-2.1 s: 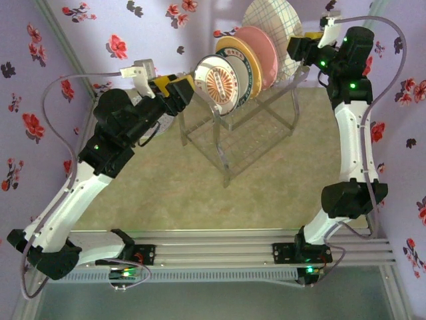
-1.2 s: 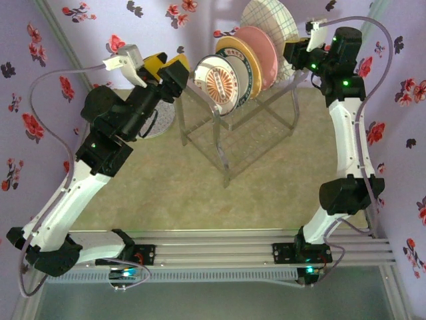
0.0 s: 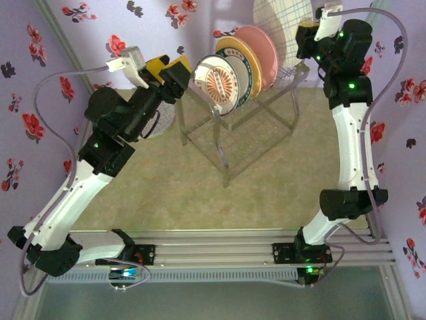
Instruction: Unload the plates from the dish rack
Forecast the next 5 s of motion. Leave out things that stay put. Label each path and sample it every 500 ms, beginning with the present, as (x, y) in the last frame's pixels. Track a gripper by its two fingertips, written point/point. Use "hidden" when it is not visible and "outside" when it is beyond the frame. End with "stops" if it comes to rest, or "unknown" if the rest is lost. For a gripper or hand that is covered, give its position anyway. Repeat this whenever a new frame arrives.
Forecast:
white plate with blue grid pattern: (283, 21) (313, 3) (302, 7) (291, 10) (280, 15) (271, 18) (245, 12) (177, 15) (128, 59) (128, 107) (138, 118)
robot's left gripper: (168, 56)/(185, 57) (187, 61)/(202, 61) (227, 58)/(240, 58) (242, 51)/(252, 46) (244, 49)/(250, 43) (247, 46)/(247, 45) (236, 39)/(236, 39) (155, 30)/(154, 29) (116, 79)/(116, 79) (126, 122)/(126, 121) (135, 129)/(135, 128)
robot's right gripper: (301, 25)/(303, 25) (330, 8)/(333, 7) (339, 14)/(341, 14) (323, 23)/(323, 24) (305, 31)/(305, 32) (296, 37)/(296, 39) (288, 36)/(291, 45) (254, 60)/(268, 54) (191, 100)/(210, 82) (171, 115)/(190, 94) (170, 117)/(189, 96)

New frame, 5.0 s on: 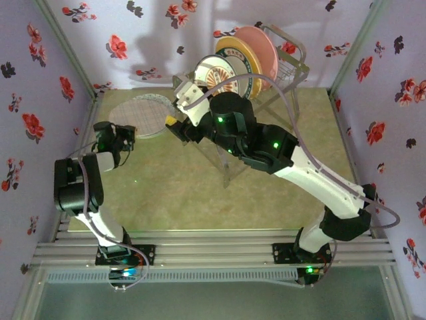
white plate with blue grid pattern: (138, 118) (142, 114) (144, 116) stops
robot's left gripper: (135, 129)/(135, 128) (138, 126)/(138, 125) (139, 128)/(139, 127) (139, 126)/(139, 122) (139, 129)/(140, 119) (139, 133)/(141, 122) (138, 134)/(140, 121) (138, 133)/(141, 120) (137, 135)/(141, 121) (134, 138)/(140, 123) (130, 129)/(136, 114)
robot's right gripper: (170, 117)/(189, 96) (167, 116)/(185, 95) (167, 116)/(185, 95) (165, 117)/(184, 95) (164, 117)/(183, 95) (164, 117)/(183, 95) (164, 117)/(183, 95) (164, 117)/(183, 95) (164, 117)/(184, 95) (164, 117)/(184, 94) (176, 107)/(197, 84)

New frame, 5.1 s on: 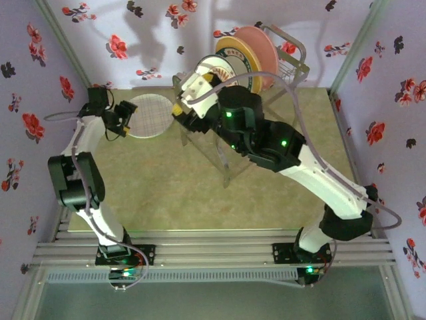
pink plate: (255, 59) (255, 59) (255, 59) (255, 59) (255, 59) (254, 59) (254, 58) (252, 52) (262, 39) (284, 32) (308, 26)
robot's left gripper: (129, 127)/(136, 111) (140, 78)/(150, 64) (175, 64)/(187, 62) (178, 63)/(191, 63) (178, 63)/(191, 63) (178, 62)/(191, 62) (177, 61)/(190, 61) (176, 59)/(189, 59) (177, 58)/(190, 57) (193, 53)/(205, 52) (235, 54)/(250, 56)
robot's right gripper: (179, 104)/(201, 81) (291, 48)/(325, 41) (274, 62)/(296, 57) (270, 58)/(287, 54) (270, 54)/(282, 51) (267, 52)/(274, 49) (273, 49)/(275, 48) (272, 42)/(274, 41) (280, 33)/(282, 32) (312, 19)/(314, 18) (351, 29)/(354, 29)

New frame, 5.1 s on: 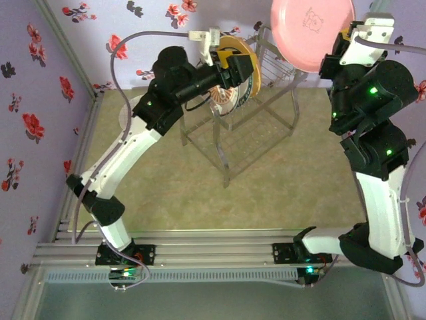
pink plate: (313, 25) (284, 33) (275, 32) (258, 23) (185, 24) (127, 67) (140, 134) (154, 158) (165, 164) stops
robot's left gripper: (240, 53)/(255, 56) (246, 51)/(258, 53) (248, 48)/(248, 48) (233, 41)/(234, 41) (162, 28)/(163, 27) (116, 100)/(116, 99) (132, 161)/(132, 160) (146, 178)/(146, 177) (153, 179)/(153, 178) (151, 181)/(155, 176) (145, 185)/(155, 174)
robot's right gripper: (349, 31)/(352, 31) (321, 37)/(323, 37) (312, 39)/(314, 39) (291, 38)/(311, 40) (264, 38)/(290, 33) (221, 59)/(243, 43) (203, 86)/(220, 63) (190, 114)/(203, 88) (189, 122)/(202, 96) (190, 123)/(204, 97) (193, 115)/(208, 90)

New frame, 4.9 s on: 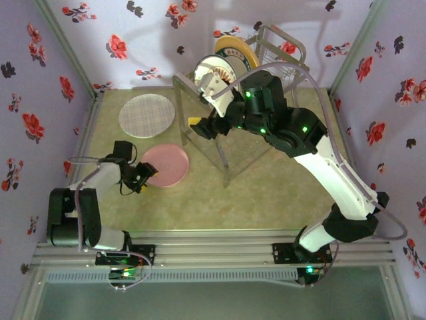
yellow plate: (238, 68) (238, 68) (238, 68) (238, 68) (238, 68) (237, 67) (237, 66) (238, 62) (241, 55) (256, 42) (290, 31)
robot's left gripper: (147, 185)/(155, 175) (132, 156)/(144, 143) (144, 78)/(155, 69) (155, 65)/(165, 59) (156, 65)/(166, 59) (155, 64)/(166, 59) (155, 63)/(166, 58) (155, 63)/(166, 58) (156, 63)/(166, 58) (158, 63)/(169, 59) (182, 60)/(194, 56)
robot's right gripper: (191, 119)/(206, 94) (240, 58)/(269, 45) (252, 50)/(278, 41) (247, 49)/(270, 40) (249, 50)/(265, 42) (245, 49)/(252, 45) (246, 47)/(248, 45) (243, 41)/(245, 40) (247, 35)/(249, 33) (266, 23)/(269, 21) (305, 13)/(308, 12)

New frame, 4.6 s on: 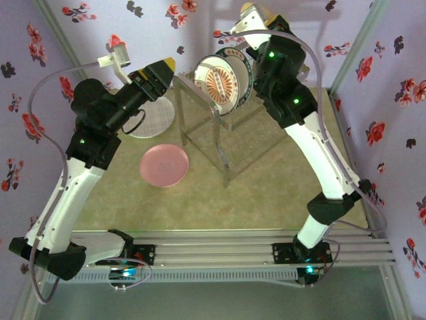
yellow plate: (262, 38) (297, 29) (283, 30) (255, 40) (251, 40) (237, 35) (181, 42) (139, 97) (148, 147) (157, 157) (162, 159)
robot's left gripper: (162, 64)/(172, 59) (194, 58)/(206, 55) (218, 56)/(231, 55) (219, 52)/(230, 51) (226, 53)/(226, 53) (209, 48)/(210, 48) (146, 55)/(146, 55) (122, 127)/(123, 126) (132, 168)/(133, 167) (141, 172)/(142, 171) (147, 174)/(148, 174)
robot's right gripper: (275, 20)/(277, 18) (317, 12)/(320, 11) (317, 17)/(321, 16) (287, 25)/(290, 24) (286, 26)/(290, 25) (262, 32)/(287, 25) (241, 46)/(265, 30) (212, 81)/(231, 60) (195, 111)/(213, 89) (197, 123)/(215, 100) (197, 125)/(216, 102)

